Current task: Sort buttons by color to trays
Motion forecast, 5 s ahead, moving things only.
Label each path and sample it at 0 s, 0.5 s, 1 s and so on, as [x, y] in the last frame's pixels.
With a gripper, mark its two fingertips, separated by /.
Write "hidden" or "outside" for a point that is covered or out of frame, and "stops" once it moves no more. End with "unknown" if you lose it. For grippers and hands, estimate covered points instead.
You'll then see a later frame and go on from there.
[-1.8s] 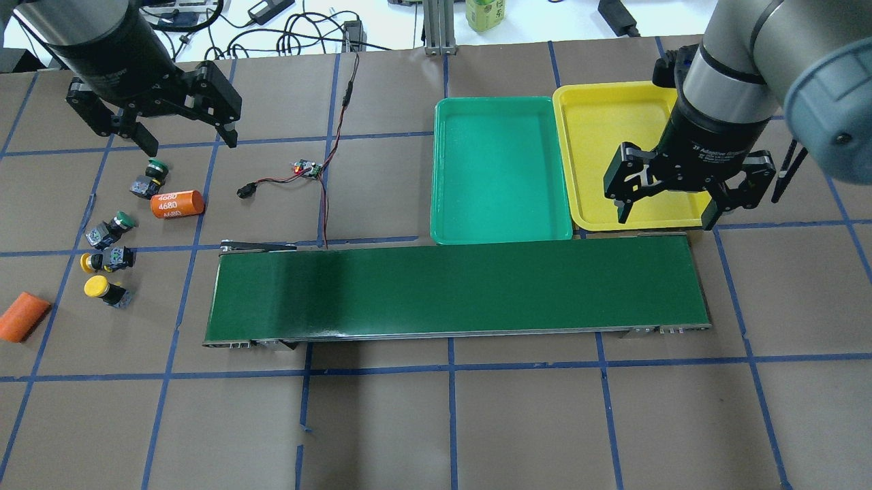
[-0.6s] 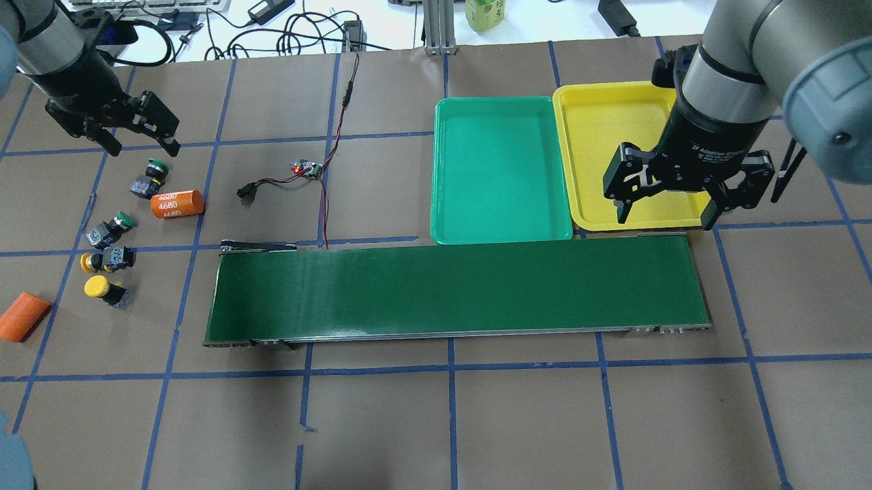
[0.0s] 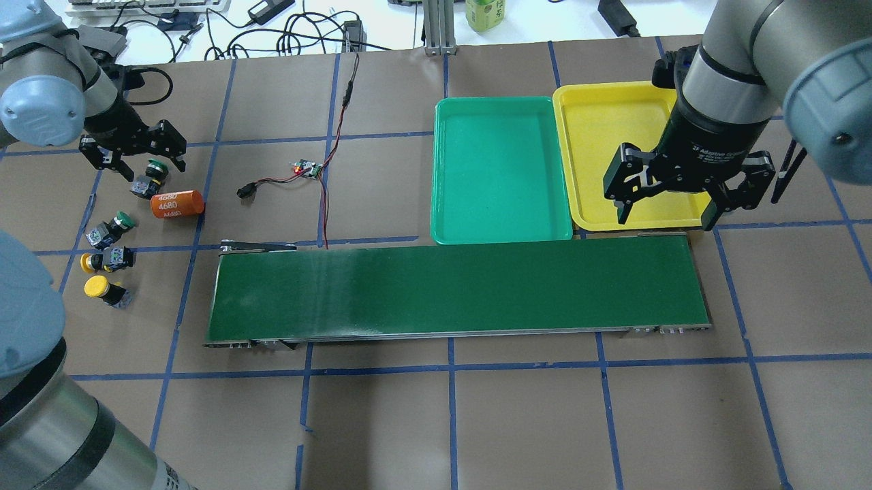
orange cylinder labeled 4680: [177, 204] [177, 204] [176, 204] [175, 203] [186, 214] [220, 246] [253, 279] [268, 279] [279, 273] [287, 281] [297, 286]
robot's left gripper: [135, 179]/[182, 170] [149, 191]/[193, 185] [153, 198]/[196, 192] [159, 206]/[198, 200] [155, 203]/[198, 198] [210, 244]/[258, 243] [239, 279]/[287, 279] [230, 261]/[281, 261] [184, 240]/[238, 236] [92, 224]/[143, 221] [92, 250]/[137, 247]

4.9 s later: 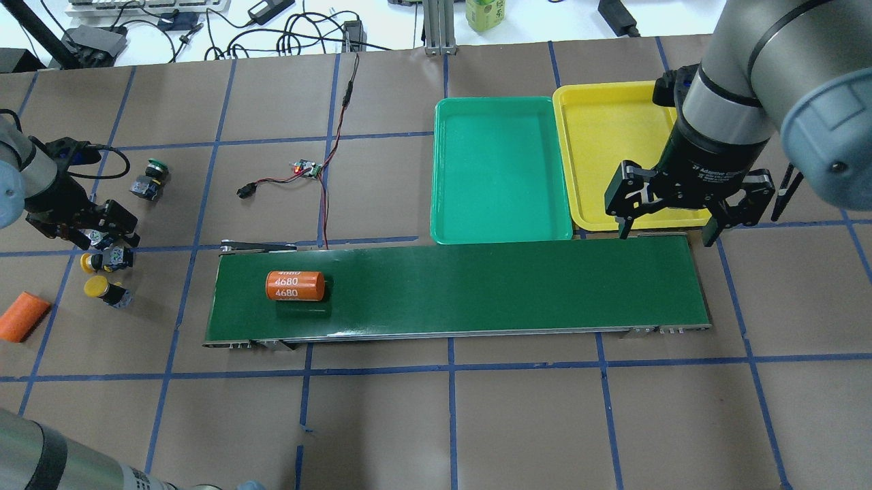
orange cylinder labeled 4680: [296, 286] [304, 287] [314, 286] [324, 286] [331, 286] [345, 285] [356, 284] [367, 285] [377, 286] [388, 286] [399, 286]
yellow push button: [106, 291] [106, 291] [105, 291] [103, 290] [109, 277] [214, 261] [251, 295] [266, 314] [277, 316] [287, 316] [298, 315]
robot's left gripper: [90, 246]/[135, 243] [83, 279]/[128, 275] [92, 292]/[124, 289] [99, 290]/[115, 289] [128, 260]/[146, 260] [222, 257]/[241, 256] [245, 282]/[265, 281] [255, 280]/[308, 271] [226, 242]/[278, 233] [99, 234]/[151, 230] [63, 254]/[112, 249]
robot's right gripper: [625, 233]/[702, 241] [625, 233]/[702, 241] [625, 233]/[702, 241] [625, 234]/[701, 241] [626, 232]/[702, 239] [625, 220]/[703, 228] [623, 201]/[701, 208] stops

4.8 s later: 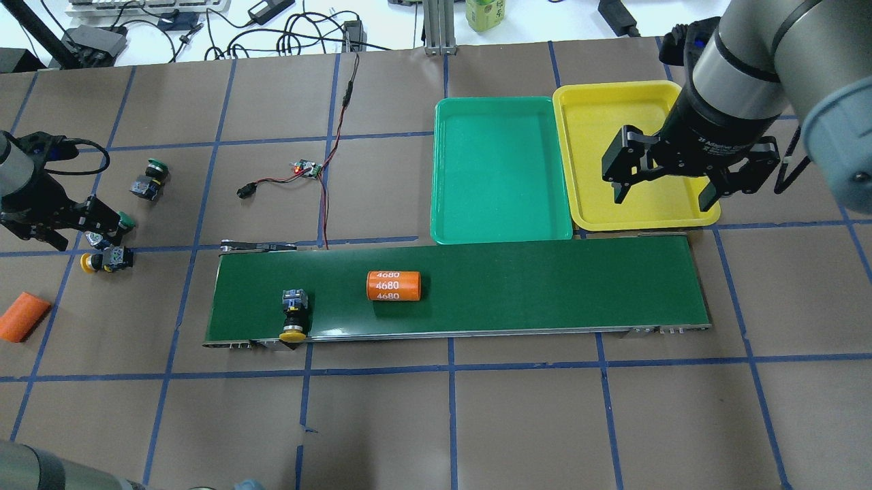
orange cylinder labeled 4680: [394, 286] [404, 285] [415, 285] [426, 284] [437, 284] [448, 283] [459, 283] [470, 283] [481, 283] [492, 282] [502, 282]
yellow push button: [293, 316] [304, 315] [315, 314] [326, 313] [337, 313] [349, 312] [359, 312] [371, 312] [382, 311] [393, 310] [403, 309]
yellow push button: [106, 260] [106, 260] [105, 260] [105, 260] [105, 260] [107, 261] [109, 262] [125, 256] [194, 263] [252, 289] [269, 294]
robot's left gripper: [67, 247]/[118, 242] [70, 260]/[116, 255] [79, 264]/[123, 260] [79, 262]/[123, 257] [77, 257]/[121, 252] [86, 260]/[129, 255] [91, 264]/[132, 259] [105, 259]/[143, 256] [194, 261]/[235, 264] [239, 293]/[279, 300] [231, 274]/[281, 276]

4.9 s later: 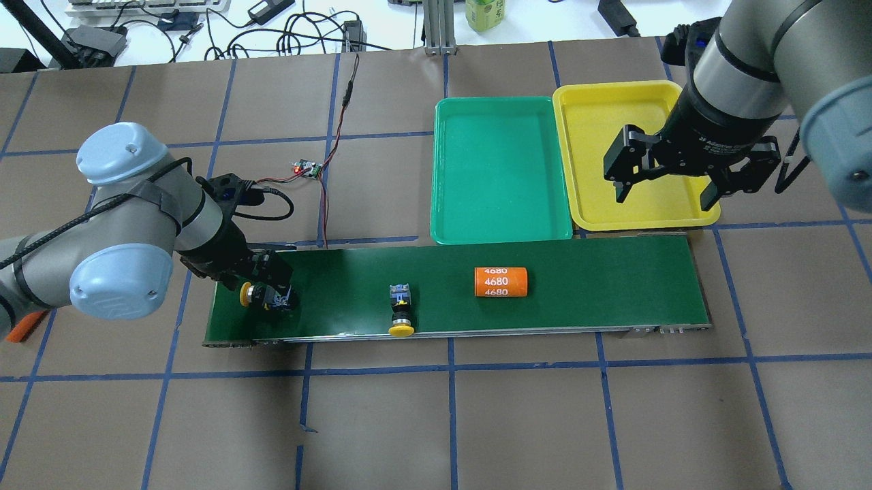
orange cylinder labeled 4680: [500, 282] [511, 281] [523, 281] [533, 280] [543, 280] [553, 279] [563, 279] [574, 279] [584, 278] [596, 278] [605, 278]
yellow push button: [401, 309] [412, 309] [423, 309] [434, 309] [443, 308] [454, 308] [464, 308] [475, 307] [486, 306] [497, 306] [507, 306]
yellow push button: [267, 294] [278, 295] [290, 295] [300, 295] [310, 294] [320, 294] [329, 294] [340, 293] [350, 293] [361, 293] [370, 292]
plain orange cylinder: [22, 317] [22, 317] [22, 317] [22, 317] [22, 317] [19, 315] [28, 288] [104, 265] [199, 276] [244, 297] [257, 304]
robot's left gripper: [236, 281]/[284, 285] [176, 248]/[230, 244] [59, 262]/[111, 262] outside/[16, 301] outside/[26, 322] [12, 317]/[38, 327] [3, 288]/[24, 298] [94, 255]/[110, 271] [204, 275]/[213, 297] [242, 289]/[243, 315] [256, 300]/[255, 327]
robot's right gripper: [622, 196]/[699, 204] [621, 196]/[698, 204] [621, 196]/[698, 204] [621, 196]/[698, 204] [621, 196]/[698, 204] [621, 198]/[698, 206] [620, 206]/[696, 214] [619, 210]/[694, 218] [617, 215]/[692, 224] [616, 220]/[690, 228] [608, 229]/[679, 237]

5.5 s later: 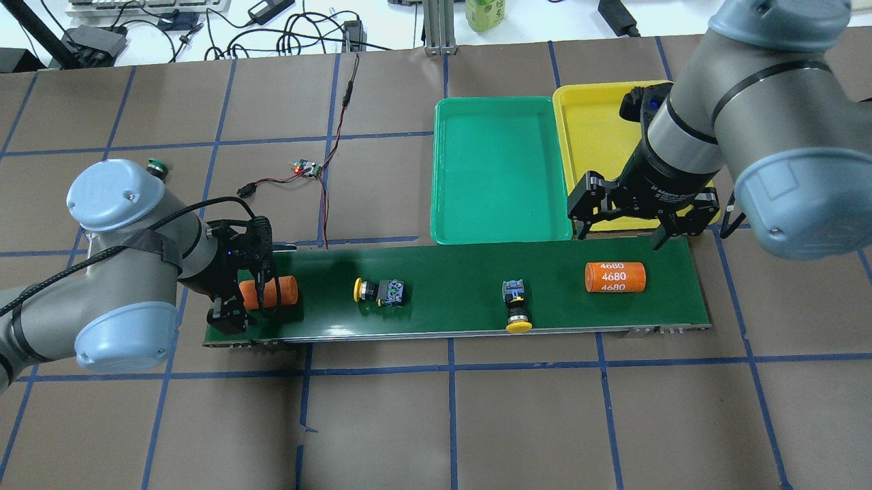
orange cylinder labeled 4680: [614, 278] [624, 276] hidden hidden hidden hidden [678, 275] [688, 274] [705, 275] [748, 286] [760, 289]
yellow push button: [516, 306] [525, 305] [535, 305] [544, 305] [547, 304] [550, 300] [557, 278] [593, 205] [632, 154] [644, 157] [641, 165]
yellow push button: [379, 291] [387, 291] [398, 291] [408, 291] [418, 290] [428, 290] [438, 290] [447, 288] [458, 287] [468, 287] [478, 287]
plain orange cylinder: [268, 293] [277, 278] [286, 286] [295, 294] [305, 289] [316, 286] [327, 290] [336, 287] [346, 286] [357, 285] [367, 284]
green push button: hidden [110, 230] [110, 230] [110, 230] [110, 230] [112, 230] [122, 231] [171, 253] [249, 278] [266, 294] [278, 297]
robot's left gripper: [250, 270]/[251, 321] [180, 224]/[192, 272] [91, 212]/[117, 244] [72, 227]/[106, 244] [88, 229]/[122, 242] [98, 234]/[116, 241] [113, 237]/[132, 241] [165, 255]/[187, 256] [243, 288]/[266, 285] [246, 302]/[278, 297] [186, 243]/[240, 236]
robot's right gripper: [583, 234]/[651, 244] [545, 247]/[609, 255] [527, 283]/[587, 290] [523, 301]/[580, 308] [522, 300]/[576, 306] [540, 305]/[560, 307] [545, 280]/[564, 282] [586, 194]/[607, 195] [623, 150]/[642, 150] [635, 155]/[652, 154] [632, 153]/[672, 152]

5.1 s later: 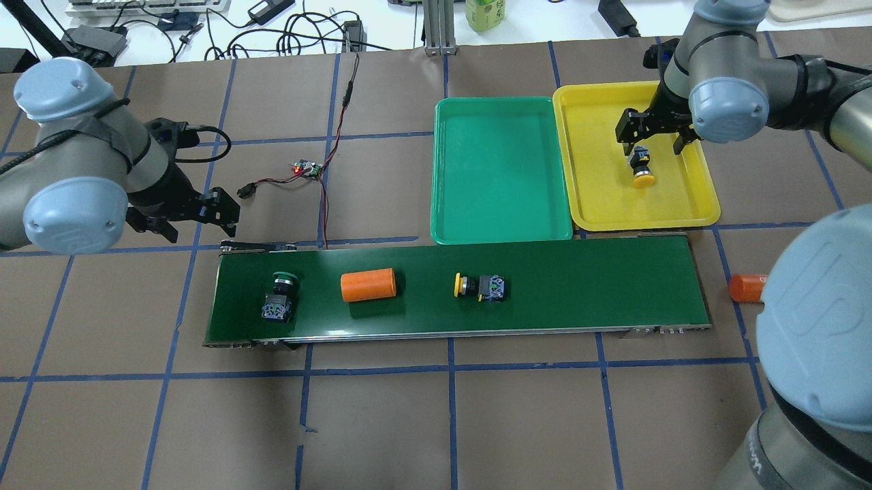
yellow push button: [480, 287] [490, 286] [501, 286] [511, 285] [522, 284] [532, 284] [542, 284] [553, 283] [562, 282] [568, 255] [583, 199]
plain orange cylinder: [368, 284] [379, 284] [389, 284] [400, 283] [410, 283] [420, 282] [431, 282] [441, 282] [451, 282] [460, 280] [469, 280]
green push button: [279, 297] [290, 297] [301, 296] [311, 295] [321, 294] [332, 294] [342, 293] [351, 293] [361, 293] [371, 292] [379, 291]
green push button: hidden [150, 178] [150, 178] [150, 178] [151, 179] [165, 187] [206, 224] [248, 262] [278, 285] [289, 286] [298, 286]
robot's left gripper: [178, 237]/[231, 231] [118, 176]/[165, 176] [115, 169]/[157, 171] [129, 182]/[168, 184] [141, 187]/[159, 188] [157, 196]/[177, 196] [204, 238]/[227, 235] [250, 282]/[274, 280] [262, 293]/[292, 290] [226, 247]/[283, 241] [184, 188]/[251, 182]
robot's right gripper: [630, 152]/[674, 151] [601, 151]/[657, 158] [571, 167]/[628, 194] [575, 217]/[616, 262] [563, 236]/[597, 281] [548, 248]/[580, 290] [547, 254]/[579, 296] [548, 259]/[580, 301] [555, 269]/[581, 303] [564, 253]/[581, 272] [588, 183]/[607, 199]

